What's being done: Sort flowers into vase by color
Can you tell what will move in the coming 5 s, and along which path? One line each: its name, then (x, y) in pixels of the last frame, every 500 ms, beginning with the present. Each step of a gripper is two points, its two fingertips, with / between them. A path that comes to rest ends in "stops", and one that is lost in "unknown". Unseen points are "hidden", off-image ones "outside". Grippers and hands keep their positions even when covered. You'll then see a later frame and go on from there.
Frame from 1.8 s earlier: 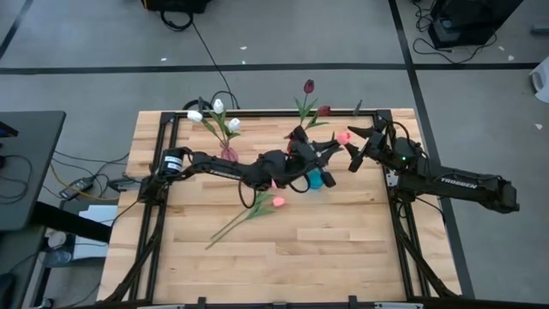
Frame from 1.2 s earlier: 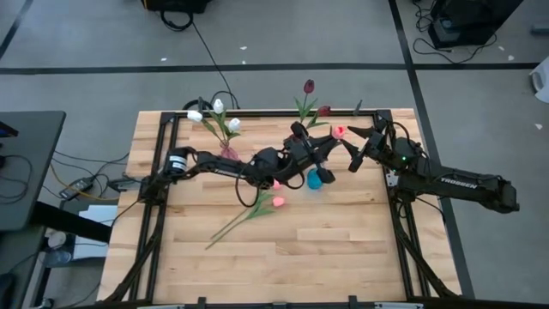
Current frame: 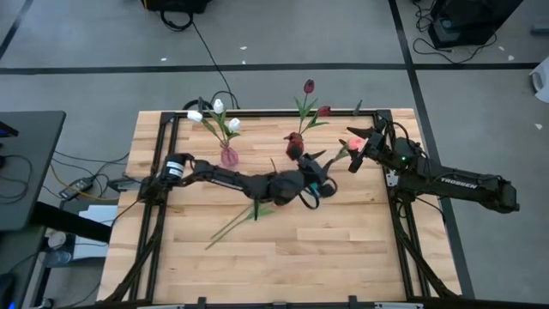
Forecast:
pink tulip: (250, 219) (250, 219) (250, 219) (250, 218) (259, 214) (298, 195) (323, 168) (331, 159) (331, 159) (330, 160) (329, 164)
robot's left gripper: (328, 151)/(334, 159) (308, 188)/(313, 196) (271, 199)/(275, 207) (269, 199)/(272, 207) (280, 206)/(281, 207) (324, 185)/(324, 186) (344, 154)/(344, 155) (347, 145)/(347, 146) (348, 144)/(349, 146) (348, 144)/(349, 145) (340, 150)/(340, 151)

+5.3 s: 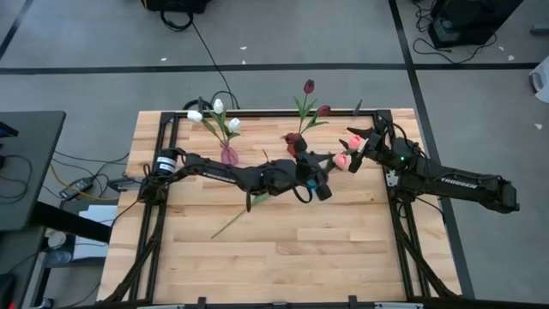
pink tulip: (328, 169) (340, 170) stops
pink tulip: (250, 206) (250, 206) (250, 206) (264, 202) (278, 197) (294, 187) (315, 168) (334, 150) (330, 154) (332, 158) (332, 159)
robot's left gripper: (336, 155)/(339, 161) (322, 162)/(330, 176) (278, 187)/(286, 197) (265, 185)/(273, 192) (276, 189)/(277, 190) (322, 169)/(323, 170) (345, 144)/(346, 145) (346, 139)/(346, 140) (336, 147)/(337, 148) (330, 152)/(333, 159) (324, 152)/(326, 166)

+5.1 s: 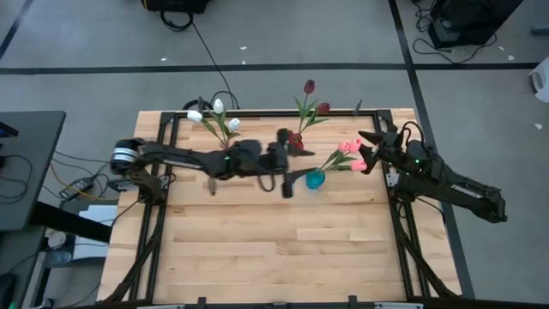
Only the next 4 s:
robot's left gripper: (317, 154)/(319, 169) (266, 161)/(268, 174) (224, 158)/(226, 169) (211, 161)/(211, 171) (206, 169)/(204, 178) (210, 173)/(208, 181) stops
robot's right gripper: (352, 141)/(358, 133) (351, 142)/(356, 136) (348, 146)/(352, 140) (345, 154)/(347, 148) stops

